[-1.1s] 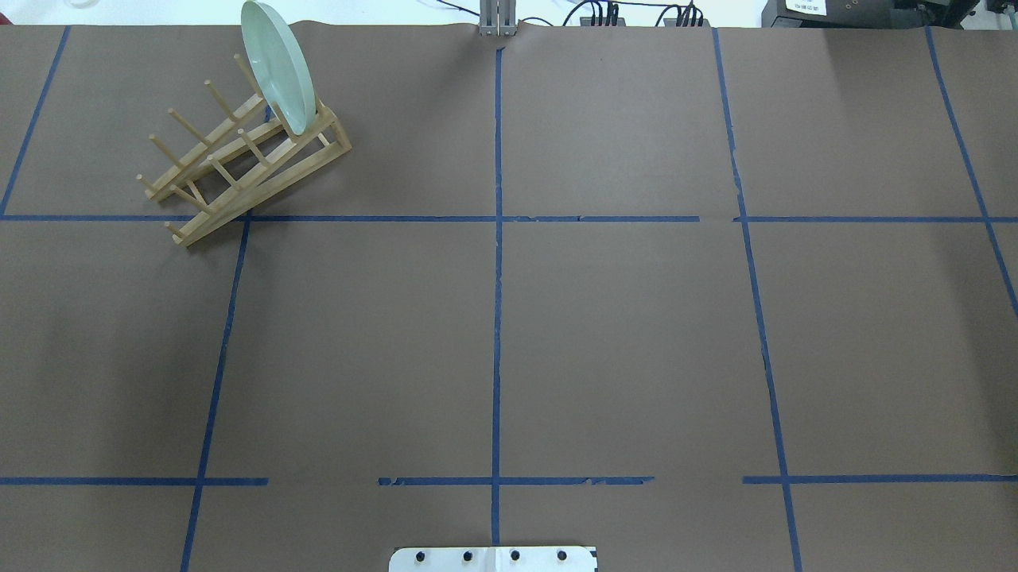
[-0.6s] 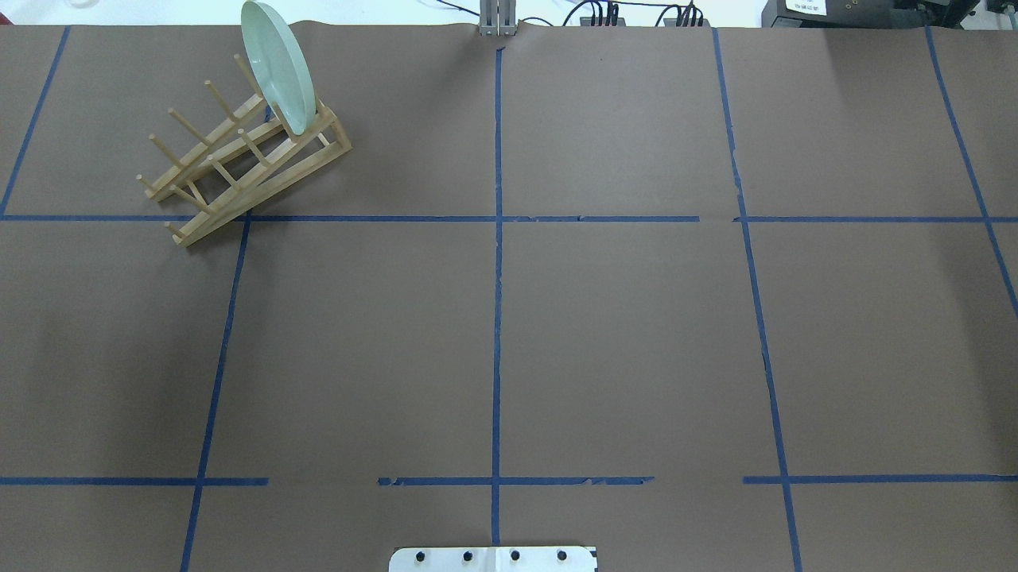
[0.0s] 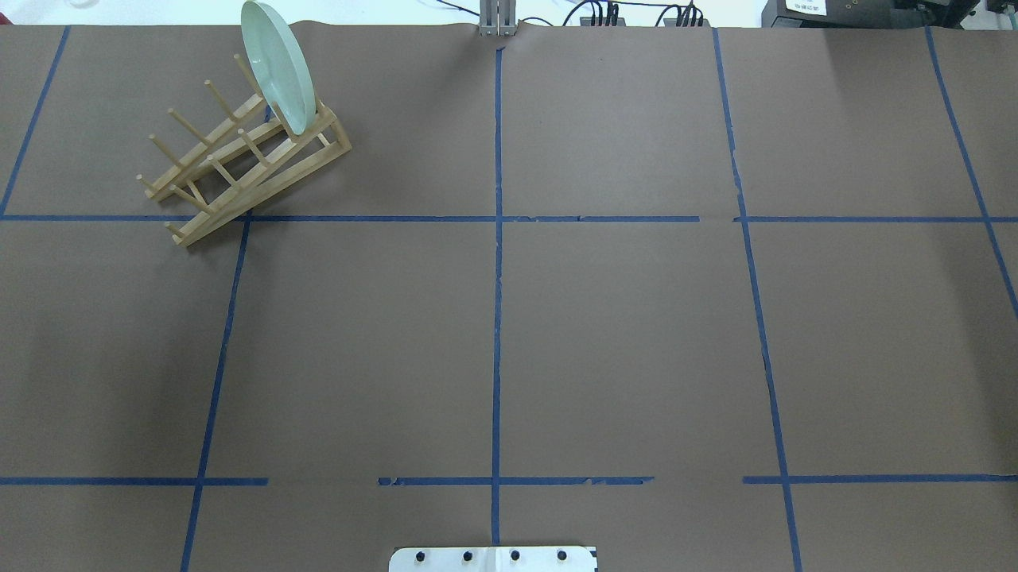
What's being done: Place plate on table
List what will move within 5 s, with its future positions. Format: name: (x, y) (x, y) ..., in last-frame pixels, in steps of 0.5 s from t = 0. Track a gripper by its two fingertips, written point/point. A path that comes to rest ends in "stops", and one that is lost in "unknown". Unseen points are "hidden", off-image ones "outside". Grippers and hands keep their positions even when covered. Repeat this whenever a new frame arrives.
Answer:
pale green plate: (278, 67) (278, 67) (278, 67) (278, 67) (279, 67) (280, 66) (281, 65) (287, 45) (296, 19) (320, 127) (344, 236)
wooden dish rack: (245, 162) (245, 162) (245, 162) (245, 162) (245, 161) (247, 160) (248, 158) (252, 151) (258, 143) stops
robot's left gripper: outside outside (71, 53)/(108, 12) (179, 33)/outside (239, 47)/outside (255, 36)/outside (282, 24)/(287, 9) outside outside (362, 81)/(363, 80) (403, 240)/(404, 238)

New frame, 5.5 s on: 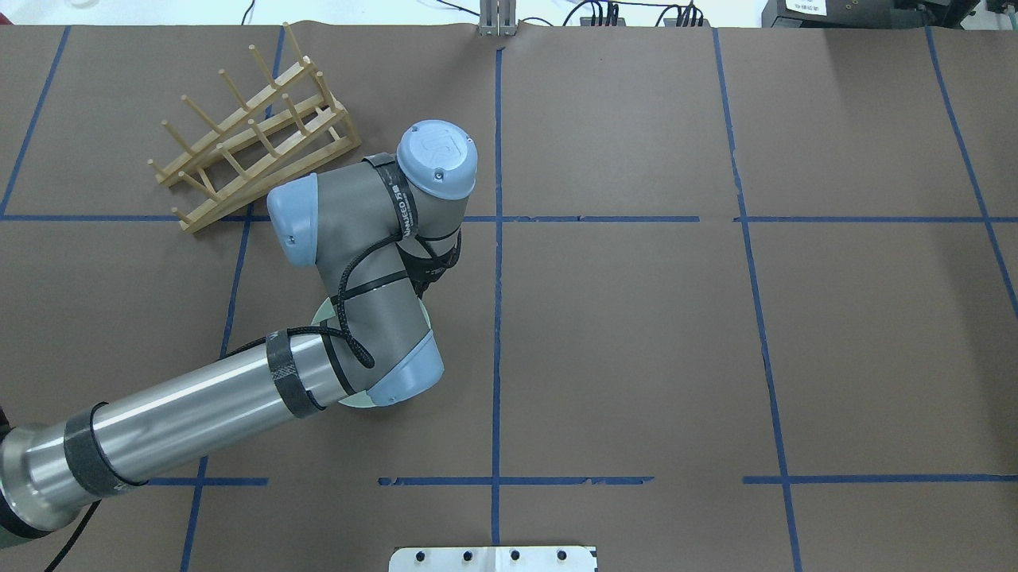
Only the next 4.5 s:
robot's left gripper: (413, 302)/(414, 301) (395, 300)/(425, 283) (307, 151)/(373, 125) (35, 47)/(113, 47) outside outside outside outside outside outside

